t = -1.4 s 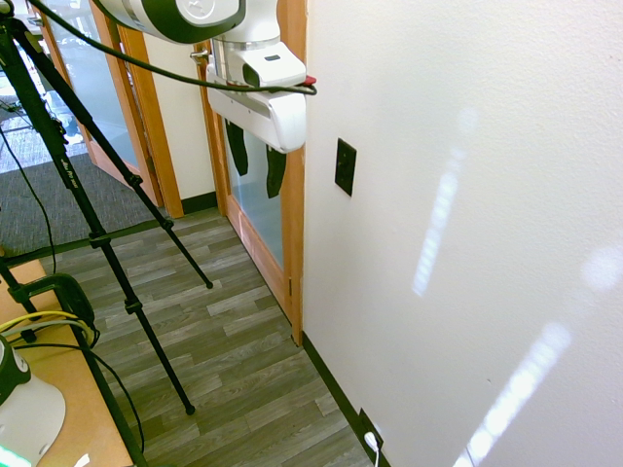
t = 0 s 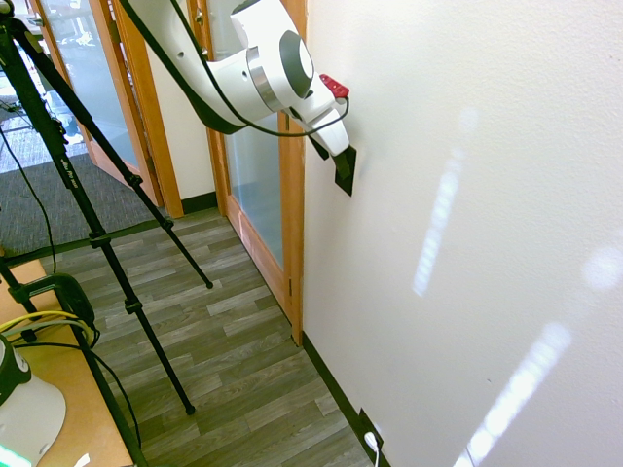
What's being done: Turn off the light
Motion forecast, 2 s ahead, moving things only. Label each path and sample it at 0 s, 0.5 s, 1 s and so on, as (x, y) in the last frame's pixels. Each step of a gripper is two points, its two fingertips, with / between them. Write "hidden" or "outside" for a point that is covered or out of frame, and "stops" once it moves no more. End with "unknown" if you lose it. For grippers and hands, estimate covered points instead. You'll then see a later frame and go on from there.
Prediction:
gripper: (345, 170)/(327, 154) (348, 167)/(333, 153) (342, 163)/(335, 156) (341, 163)/(340, 163) (339, 175)/(339, 175)

